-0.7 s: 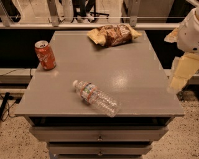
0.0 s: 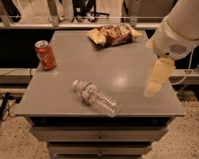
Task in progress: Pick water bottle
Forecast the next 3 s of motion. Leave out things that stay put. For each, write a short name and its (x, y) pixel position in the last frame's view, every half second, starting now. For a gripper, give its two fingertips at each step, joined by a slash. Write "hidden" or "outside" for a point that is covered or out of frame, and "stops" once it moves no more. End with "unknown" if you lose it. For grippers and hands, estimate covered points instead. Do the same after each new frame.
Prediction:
clear plastic water bottle: (98, 98) (98, 98) (98, 98) (98, 98) (98, 98) (96, 83) (95, 68)
robot gripper: (149, 95)/(146, 46) (124, 101)/(129, 54) (98, 107)/(111, 61) (92, 110)/(108, 68) (86, 113)/(104, 75) (87, 95)/(100, 69) (88, 77)/(96, 62)

